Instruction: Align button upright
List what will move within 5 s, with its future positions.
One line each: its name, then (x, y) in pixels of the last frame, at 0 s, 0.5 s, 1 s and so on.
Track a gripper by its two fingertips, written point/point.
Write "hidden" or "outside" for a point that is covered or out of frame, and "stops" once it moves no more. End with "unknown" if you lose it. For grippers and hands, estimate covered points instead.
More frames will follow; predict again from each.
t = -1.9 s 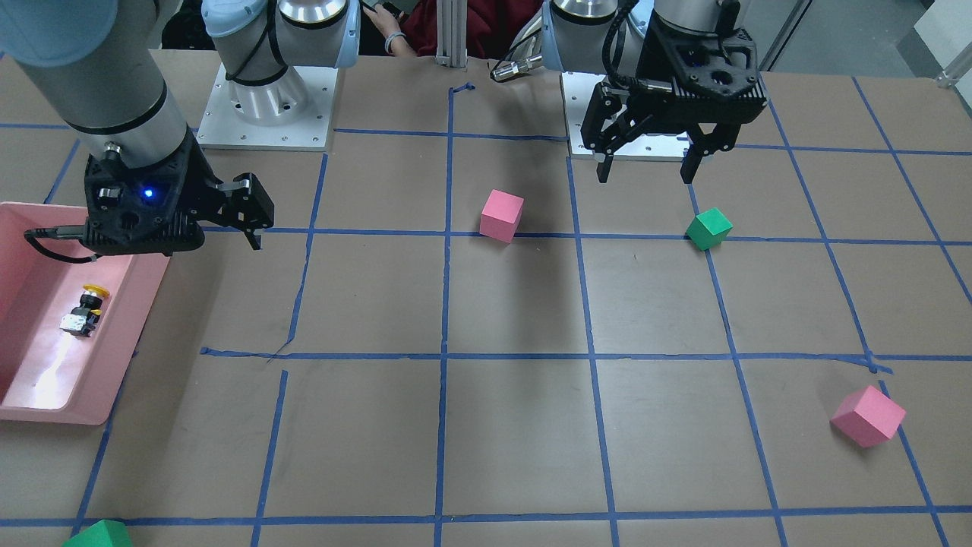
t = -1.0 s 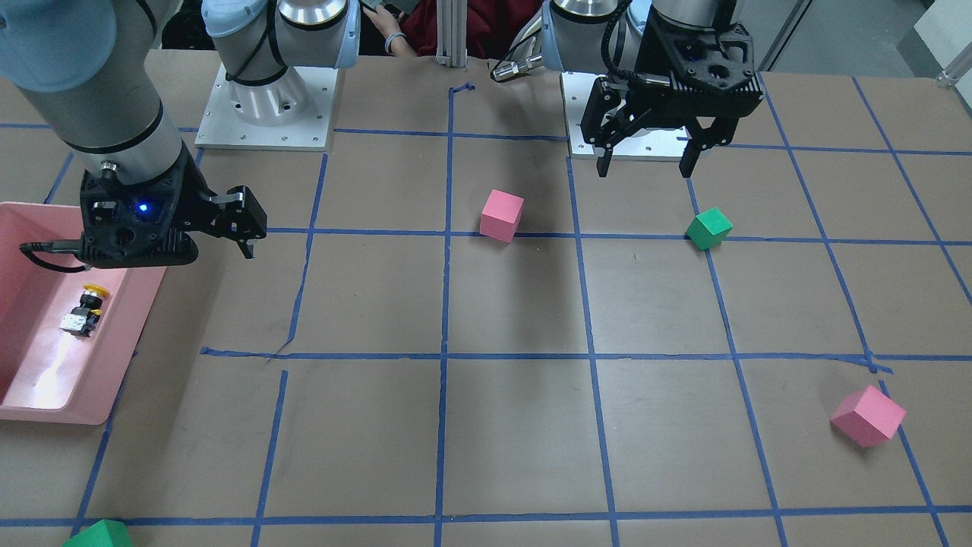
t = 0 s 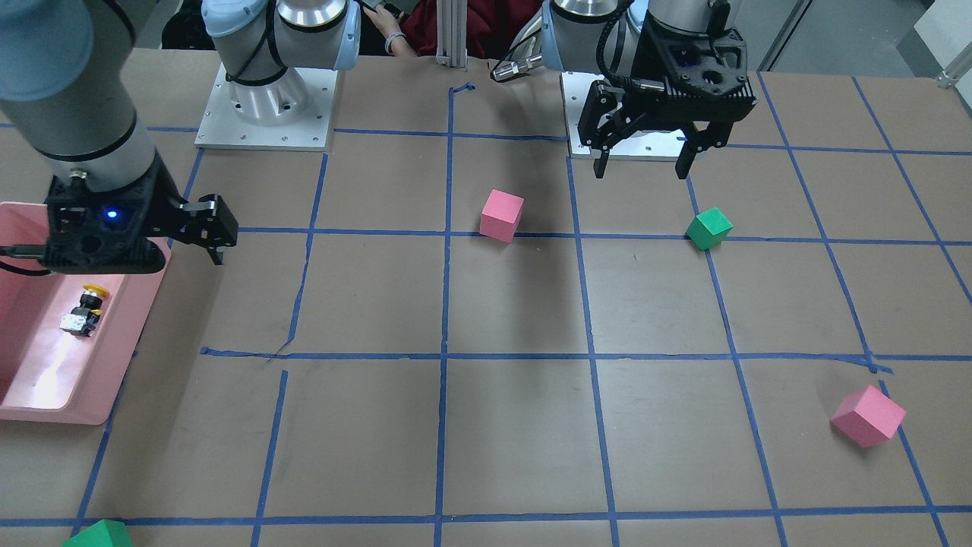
robot's right gripper: (204, 259)/(122, 259) (103, 278)/(22, 279) (53, 314)/outside (56, 328)/outside (76, 333)/(17, 325) (88, 333)/(32, 325) (71, 332)/(51, 329) (35, 327)/(35, 327) (41, 324)/(33, 324) (81, 307)/(28, 305) (86, 285)/(27, 283)

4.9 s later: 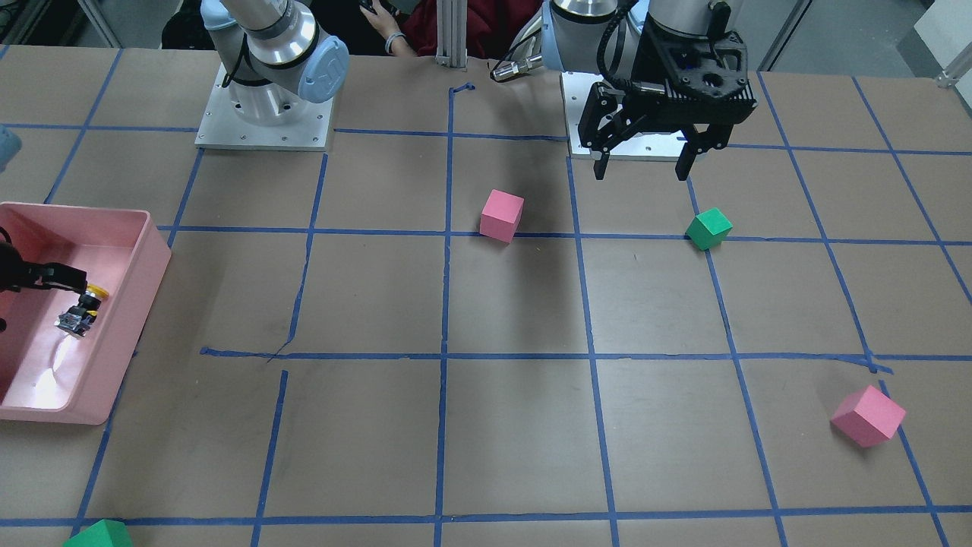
robot's right gripper: (83, 288)/(23, 285) (98, 281)/(42, 279) (97, 293)/(54, 291) (79, 297)/(57, 295) (47, 299)/(31, 297) (21, 301)/(16, 300) (33, 331)/outside (59, 348)/outside (69, 353)/(18, 351) (48, 351)/(48, 351) (23, 344)/(23, 344)

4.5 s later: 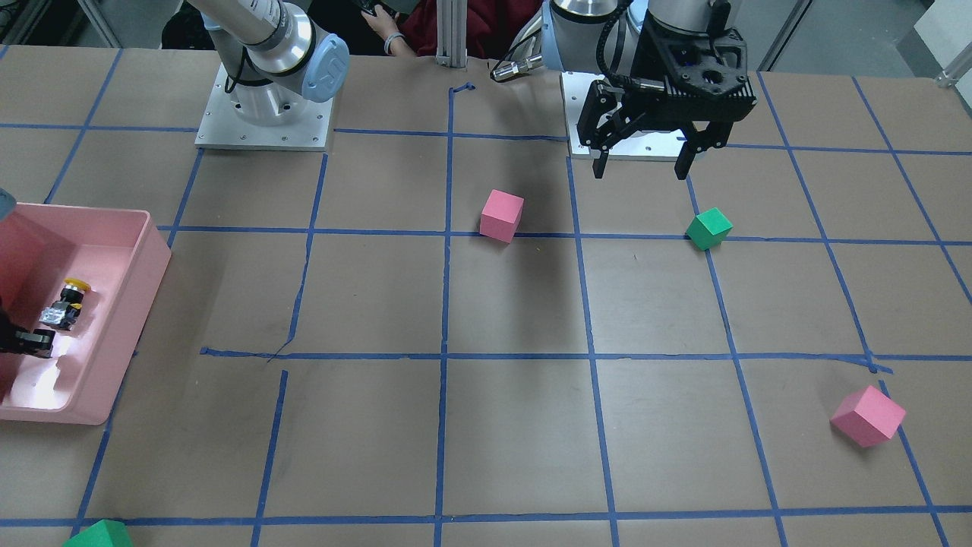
robot's right gripper: (48, 351)/(48, 351) (22, 344)/(22, 344) (9, 324)/(9, 324) (13, 322)/(13, 322) (16, 315)/outside (26, 295)/outside (56, 278)/outside (65, 285)/(6, 289) (82, 311)/(29, 306) (103, 315)/(53, 310) (91, 322)/(64, 319)

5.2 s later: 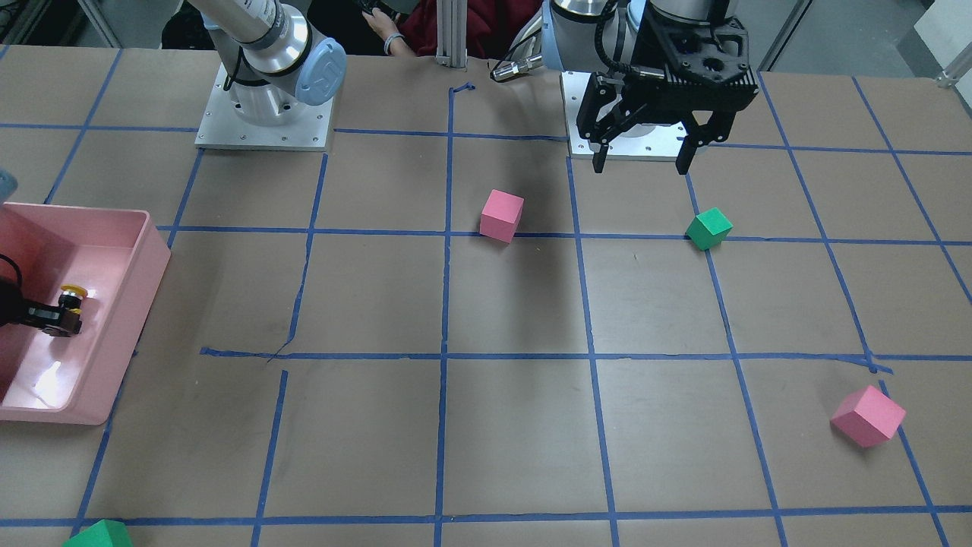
yellow-capped push button: (67, 311) (50, 292) (34, 273) (88, 290) (203, 337) (319, 384) hidden hidden hidden hidden (462, 419)
robot's right gripper: (80, 326)/(58, 323) (58, 319)/(34, 314) (29, 292)/(4, 286) (81, 302)/(52, 294) (206, 369)/(177, 363) (322, 406)/(294, 402) (414, 419)/(387, 417) (450, 427)/(423, 427) (470, 427)/(444, 427) (483, 421)/(440, 424) (477, 400)/(417, 404)

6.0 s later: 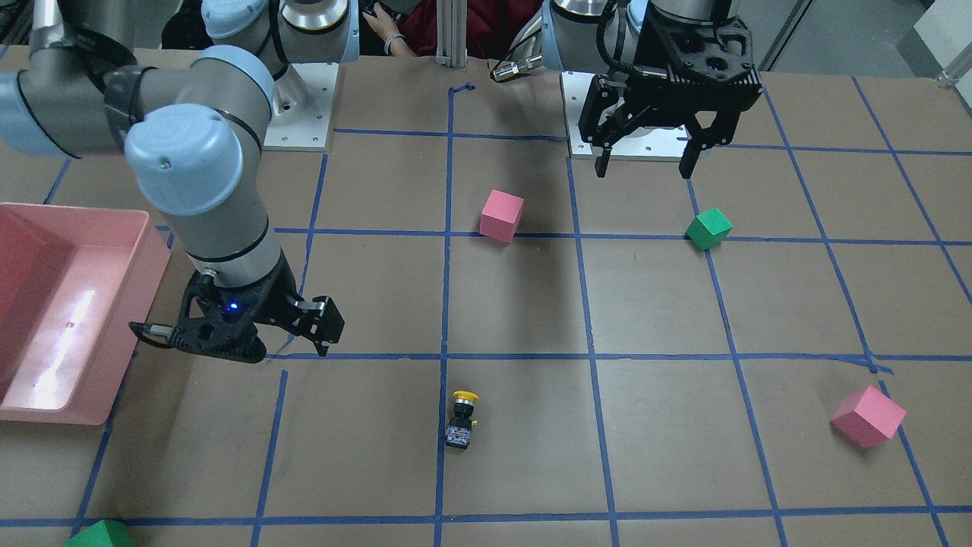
robot's left gripper: (676, 175)/(599, 174) (677, 173)/(600, 173) (680, 184)/(604, 184) (665, 192)/(593, 196) (650, 190)/(583, 198) (649, 189)/(582, 198) (646, 191)/(580, 200) (626, 247)/(562, 255) (596, 314)/(532, 322) (548, 378)/(487, 382) (508, 409)/(449, 405)
robot's right gripper: (312, 335)/(246, 323) (284, 260)/(216, 244) (277, 200)/(205, 185) (285, 188)/(213, 176) (290, 189)/(219, 177) (266, 180)/(188, 170) (273, 168)/(197, 159) (288, 166)/(215, 160) stops

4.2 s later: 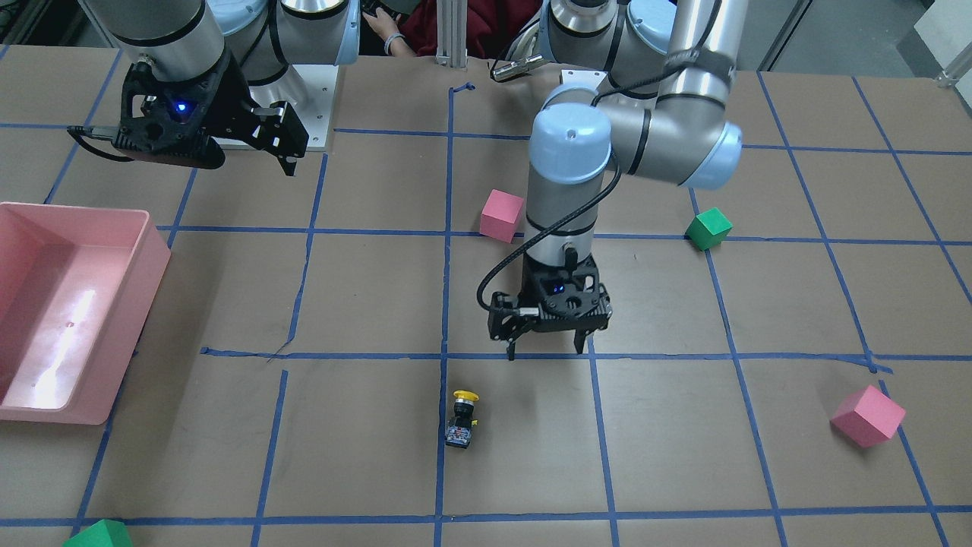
yellow-capped push button: (462, 419) (462, 419) (462, 419) (462, 419) (461, 419) (460, 419) (452, 382) (444, 353) (439, 347) stops
robot's left gripper: (577, 343)/(515, 351) (522, 395)/(461, 395) (505, 414)/(447, 408) (499, 412)/(444, 405) (483, 412)/(444, 405) (472, 413)/(451, 409) (472, 378)/(450, 377) (429, 316)/(412, 325) (416, 306)/(406, 322) (434, 329)/(428, 348) (443, 335)/(438, 355)

